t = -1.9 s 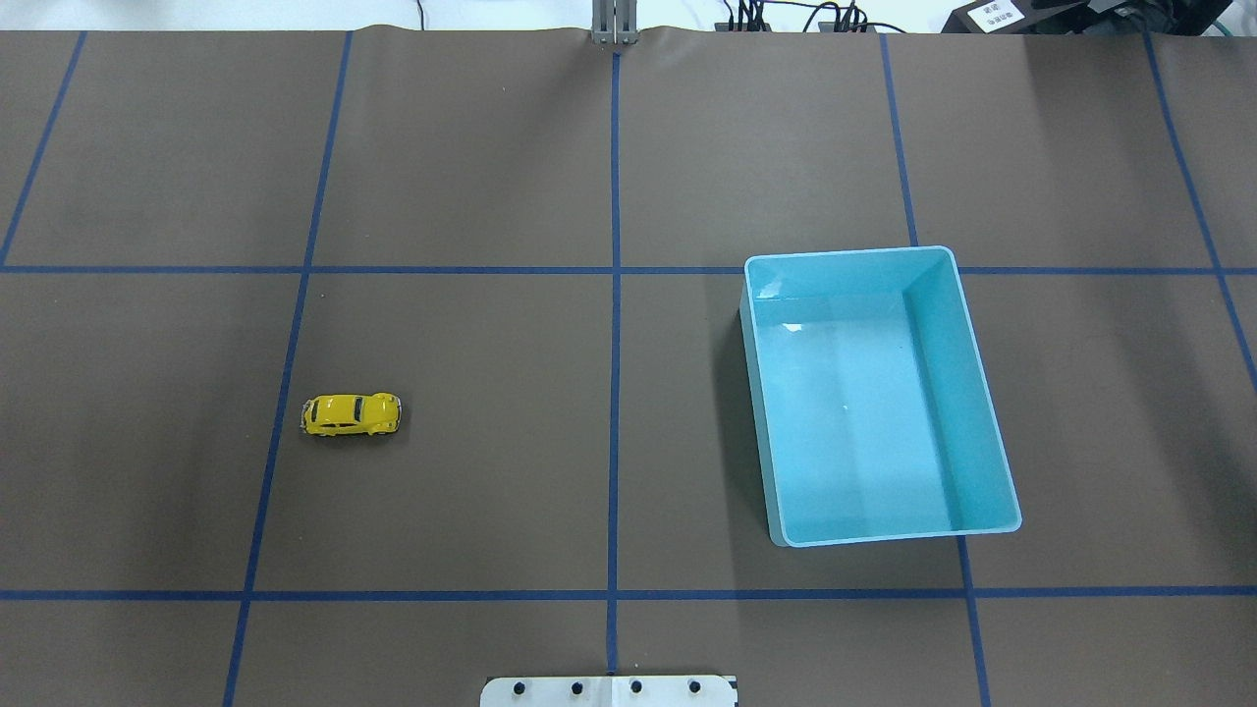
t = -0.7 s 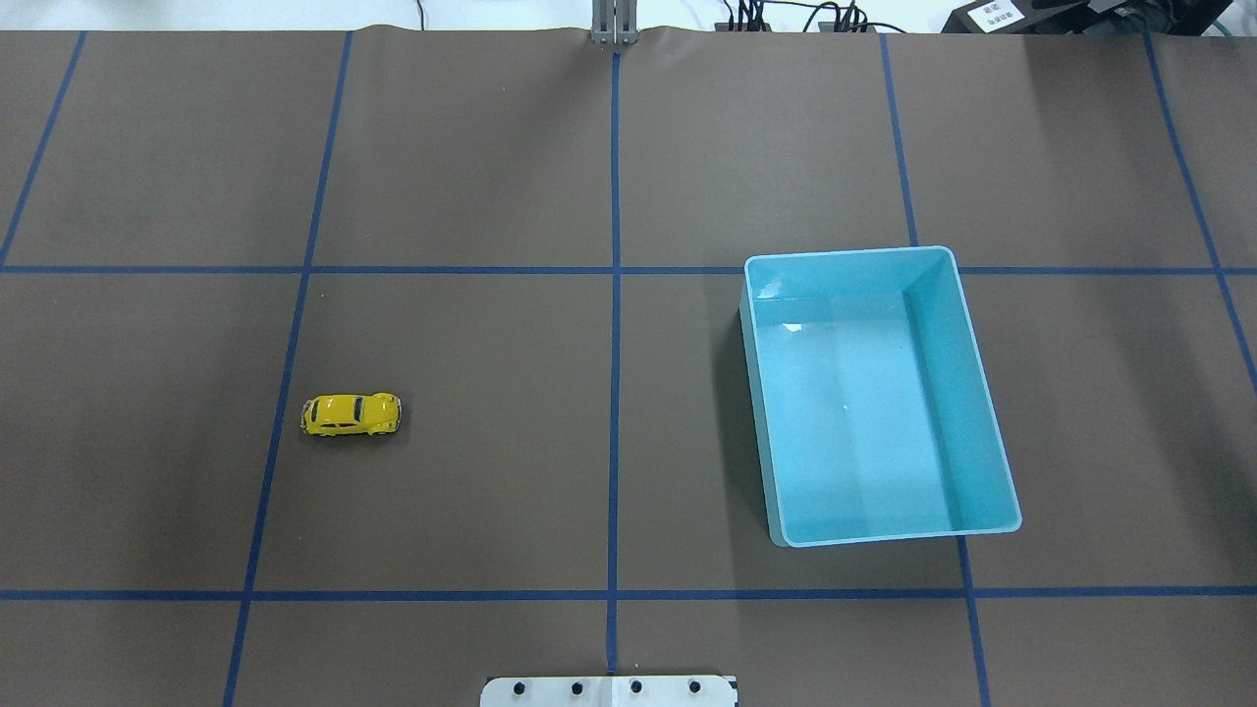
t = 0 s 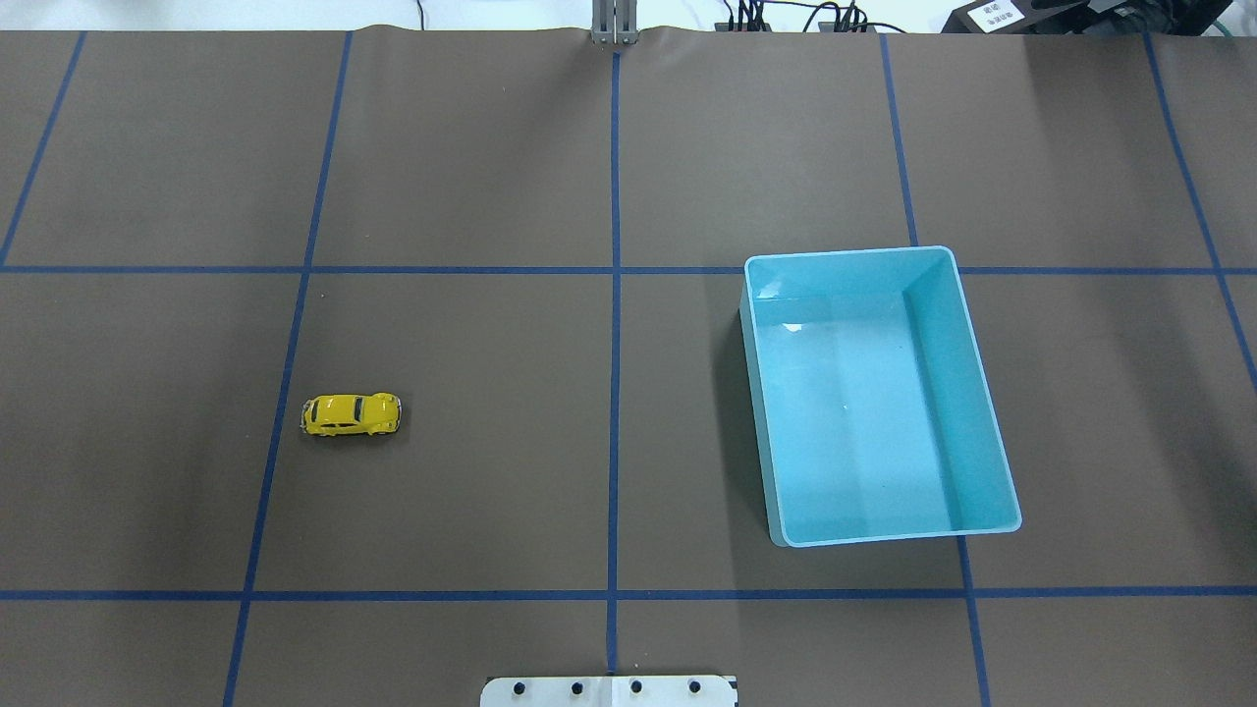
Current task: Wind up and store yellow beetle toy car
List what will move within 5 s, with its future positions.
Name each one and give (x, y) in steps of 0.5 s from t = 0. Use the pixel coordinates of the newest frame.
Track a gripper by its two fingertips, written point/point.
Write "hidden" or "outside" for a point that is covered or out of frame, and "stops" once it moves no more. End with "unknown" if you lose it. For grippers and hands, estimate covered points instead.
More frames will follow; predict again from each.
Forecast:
robot's left gripper: outside outside outside outside outside outside outside outside/(62, 251) (135, 246)/(185, 297) (244, 292)/(277, 368) (264, 328)/(280, 409)

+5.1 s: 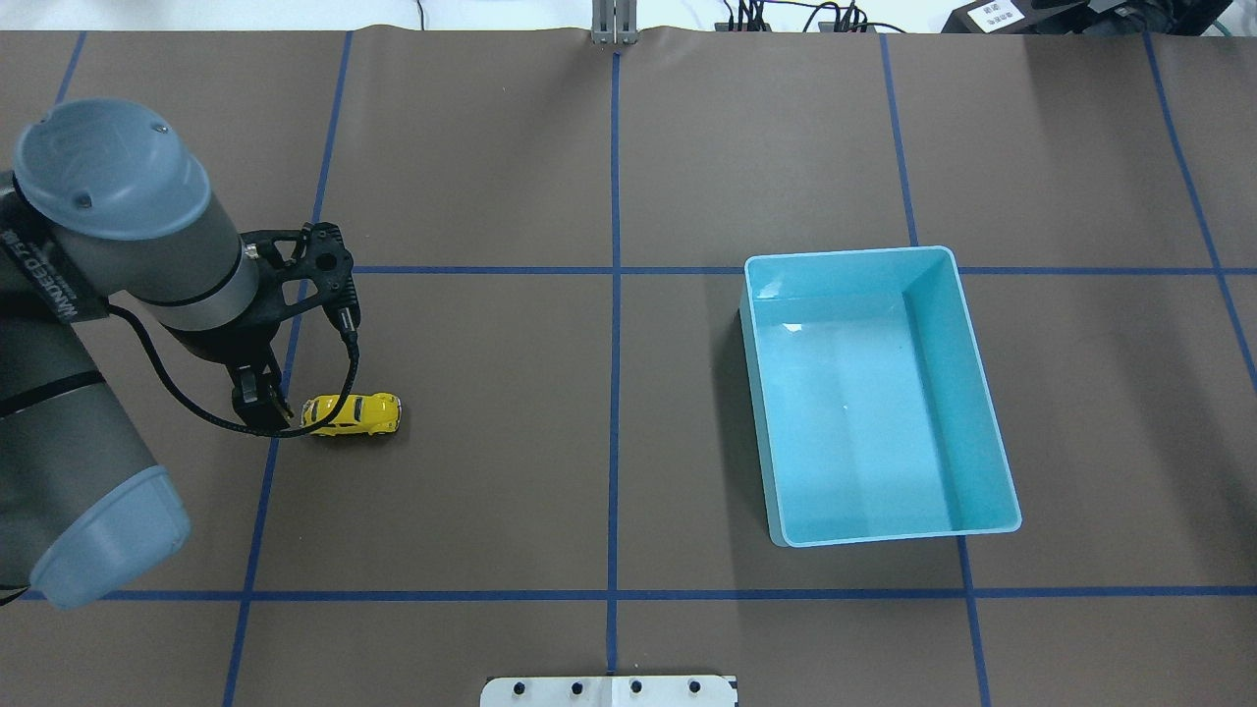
robot's left gripper: (267, 332)/(282, 414) (307, 367)/(315, 450) (344, 367)/(330, 447) (358, 362)/(343, 437) (368, 365)/(354, 438) (372, 371)/(359, 440) (378, 376)/(368, 443) (385, 380)/(374, 444) (382, 384)/(372, 443) (381, 392)/(373, 439) (386, 396)/(378, 441)

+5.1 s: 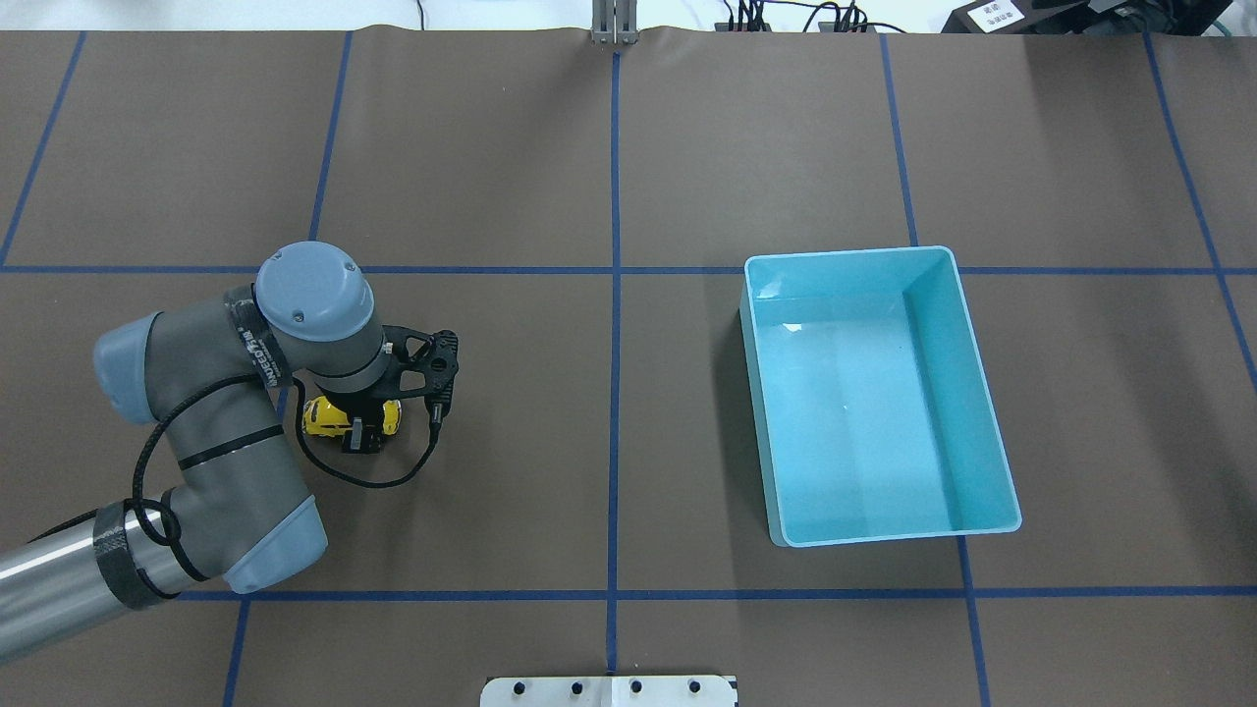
robot's left gripper: (386, 397)/(378, 441) (390, 397)/(384, 435) (394, 391)/(388, 429) (400, 389)/(393, 428) (398, 398)/(391, 437) (402, 400)/(396, 438) (410, 398)/(404, 436) (415, 396)/(410, 434) (416, 402)/(412, 440) (405, 404)/(400, 442) (394, 401)/(389, 440)

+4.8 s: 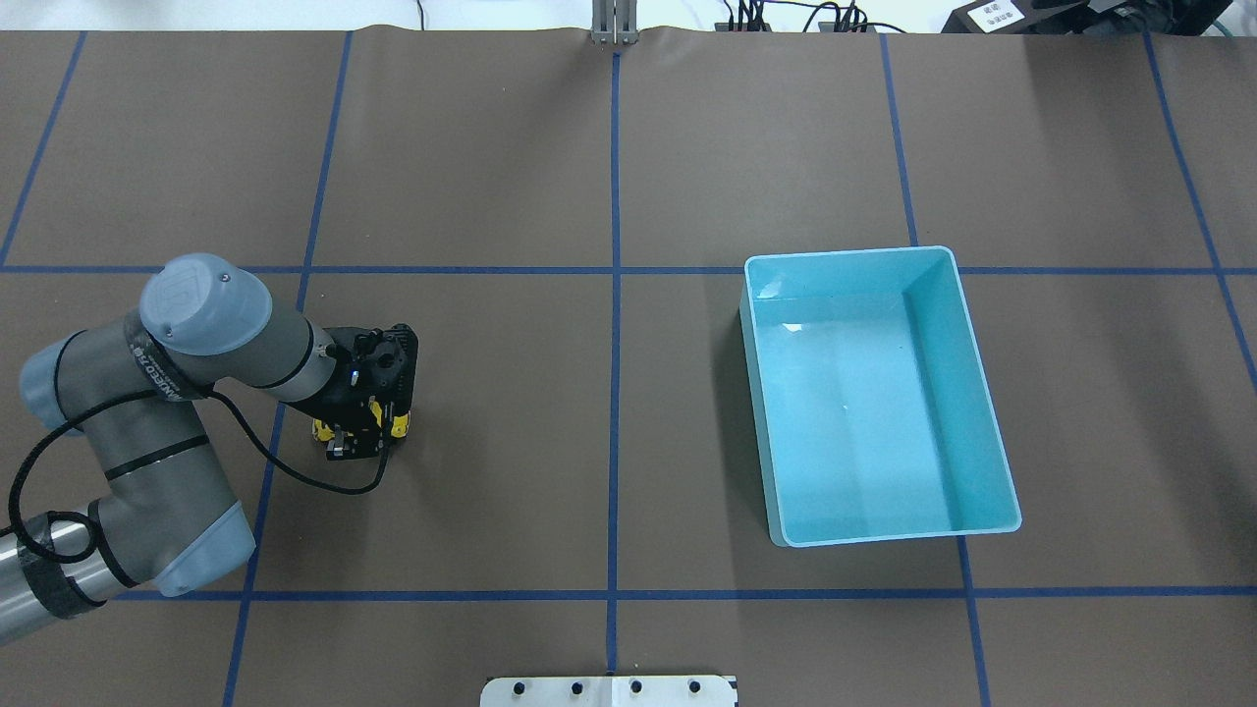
yellow beetle toy car: (361, 420) (351, 421) (340, 423) (324, 426) (321, 427) (317, 428) (308, 431) (291, 438) (272, 445) (254, 452) (235, 459)
robot's left gripper: (397, 402)/(392, 441) (388, 401)/(383, 440) (374, 403)/(369, 441) (359, 407)/(354, 446) (357, 408)/(351, 447) (352, 410)/(347, 449) (339, 416)/(333, 455) (325, 422)/(319, 461) (308, 429)/(301, 469) (293, 435)/(286, 475) (275, 439)/(267, 479)

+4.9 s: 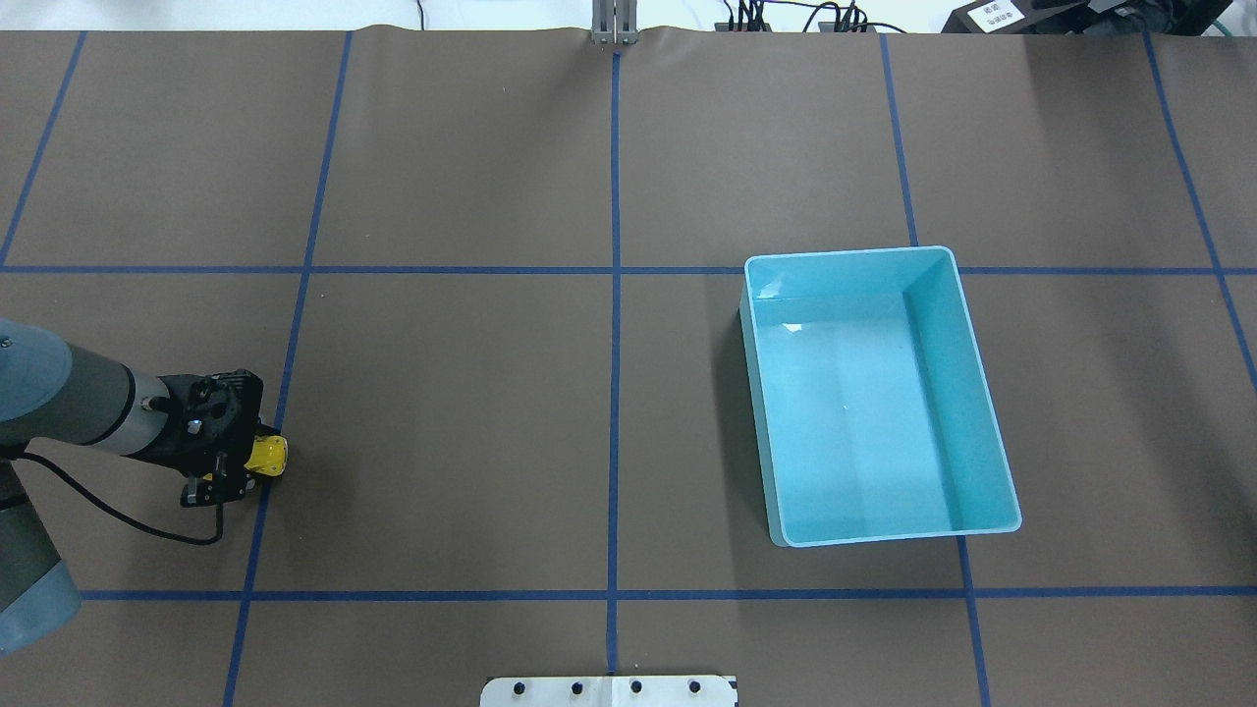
yellow beetle toy car: (238, 458) (212, 466) (193, 476) (246, 480) (467, 467) (649, 457) (703, 454) stops
robot's left gripper: (277, 438)/(270, 478) (251, 446)/(243, 486) (208, 462)/(200, 503) (171, 444)/(158, 520) (162, 439)/(151, 516) (128, 428)/(136, 502) (47, 402)/(90, 461) outside outside outside outside
robot's right gripper: outside outside outside outside outside outside outside outside (1246, 220)/outside (1057, 218)/(1123, 180) (933, 265)/(986, 211)

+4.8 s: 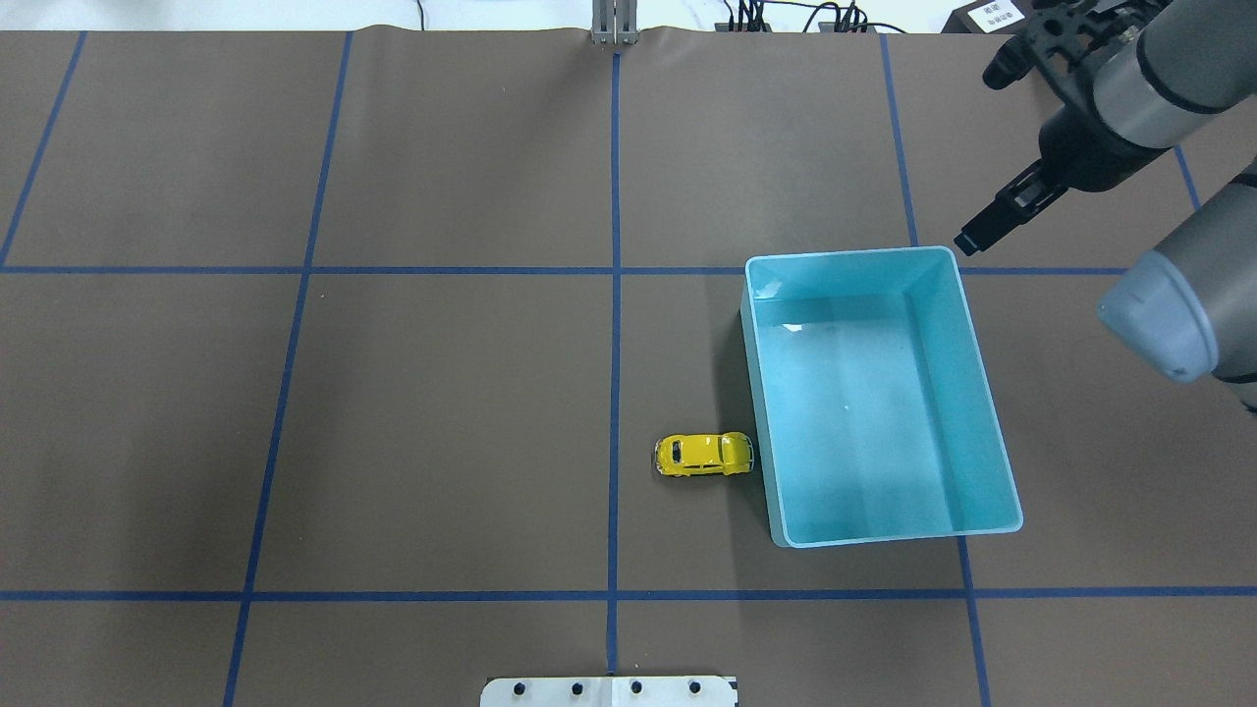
yellow beetle toy car: (703, 454) (703, 454) (703, 454) (703, 454) (703, 454) (703, 454) (703, 454) (703, 454) (703, 458) (714, 444) (769, 386)
robot's right gripper: (966, 246)/(1023, 199) (884, 313)/(927, 249) (808, 397)/(827, 316) (723, 455)/(732, 372) (705, 499)/(709, 416) (704, 494)/(701, 414) (698, 490)/(694, 415) (701, 493)/(697, 419) (704, 485)/(701, 438) (708, 471)/(706, 431) (763, 409)/(765, 366)

